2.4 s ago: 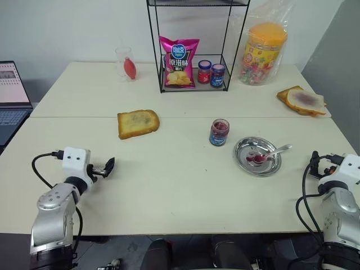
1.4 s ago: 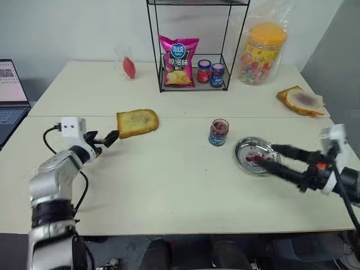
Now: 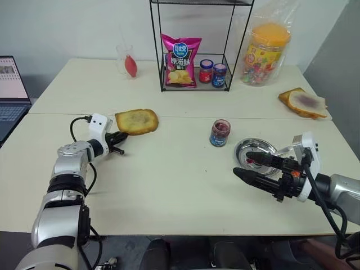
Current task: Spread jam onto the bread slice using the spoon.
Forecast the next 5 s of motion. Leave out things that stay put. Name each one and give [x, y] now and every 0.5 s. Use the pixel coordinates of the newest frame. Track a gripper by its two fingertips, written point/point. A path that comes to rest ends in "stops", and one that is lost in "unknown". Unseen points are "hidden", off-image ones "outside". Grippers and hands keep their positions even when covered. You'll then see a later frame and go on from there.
toasted bread slice: [137, 122] [182, 162] [194, 171] [190, 171] [191, 171] [186, 172] stops
metal spoon: [273, 155] [276, 156] [274, 155] [274, 155] [277, 157] [272, 155] [272, 155] [271, 154] [263, 144] [249, 128] [236, 111]
left gripper: [128, 134]/[125, 133] [164, 168]/[162, 163] [173, 174]/[171, 169] [170, 176]/[167, 165] [155, 170]/[152, 148] [202, 168]/[200, 141] [212, 170]/[206, 145] [215, 172]/[208, 146] [213, 167]/[205, 143] [211, 158]/[200, 136] [209, 149]/[195, 129]
right gripper: [233, 170]/[246, 154] [234, 177]/[247, 160] [235, 179]/[248, 163] [237, 178]/[249, 161] [271, 165]/[274, 163] [294, 146]/[296, 143] [277, 138]/[278, 134] [276, 142]/[277, 138] [267, 131]/[267, 127] [251, 113]/[252, 109] [235, 95]/[236, 91]

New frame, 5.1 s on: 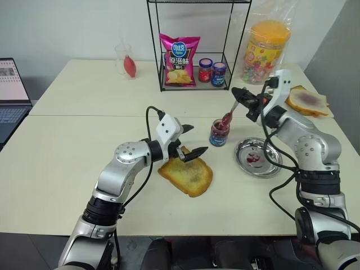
metal spoon: [233, 108] [219, 120] [218, 126] [222, 123] [226, 119] [229, 116] [232, 113] [227, 101] [206, 118] [190, 150] [185, 159]
left gripper: [208, 147]/[194, 127] [207, 146]/[192, 127] [206, 147]/[192, 127] [207, 146]/[192, 127] [207, 146]/[192, 126] [207, 145]/[192, 125] [206, 146]/[192, 125] [199, 141]/[185, 120] [183, 165]/[172, 140] [173, 195]/[163, 169] [171, 202]/[161, 176]
right gripper: [232, 92]/[233, 88] [214, 110]/[217, 107] [214, 115]/[216, 113] [220, 112]/[221, 108] [227, 106]/[228, 103] [232, 102]/[234, 98] [238, 99]/[240, 95] [238, 84]/[240, 79] [210, 98]/[212, 94] [182, 135]/[184, 132] [175, 144]/[178, 141]

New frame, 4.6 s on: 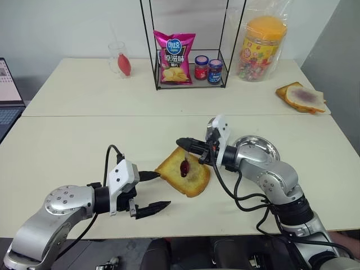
metal spoon: [186, 157] [185, 160] [183, 159] [185, 156] [187, 153] [188, 148] [188, 145] [187, 141] [193, 136] [236, 134] [270, 146]
left gripper: [171, 201]/[161, 174] [172, 202]/[161, 176] [172, 203]/[161, 176] [173, 203]/[162, 175] [174, 202]/[163, 175] [174, 202]/[164, 174] [175, 201]/[165, 173] [175, 200]/[165, 173] [177, 196]/[169, 169] [195, 186]/[190, 156] [212, 182]/[208, 153]
right gripper: [176, 142]/[178, 140] [175, 144]/[177, 141] [174, 142]/[176, 140] [176, 139]/[178, 136] [178, 136]/[180, 133] [179, 133]/[182, 130] [179, 129]/[181, 126] [178, 126]/[180, 123] [186, 118]/[188, 115] [236, 114]/[238, 110] [277, 131]/[279, 127]

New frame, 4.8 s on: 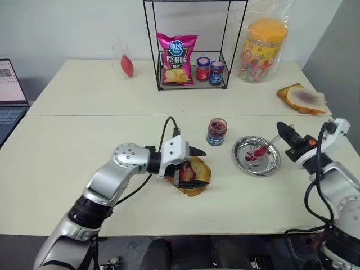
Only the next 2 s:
metal spoon: [271, 143] [268, 152] stops
left gripper: [210, 183]/[207, 154] [215, 180]/[210, 152] [213, 178]/[209, 151] [212, 175]/[206, 148] [171, 146]/[161, 122]
right gripper: [277, 126]/[279, 122] [277, 139]/[278, 134] [273, 140]/[275, 134] [272, 139]/[274, 134] [296, 139]/[318, 146]

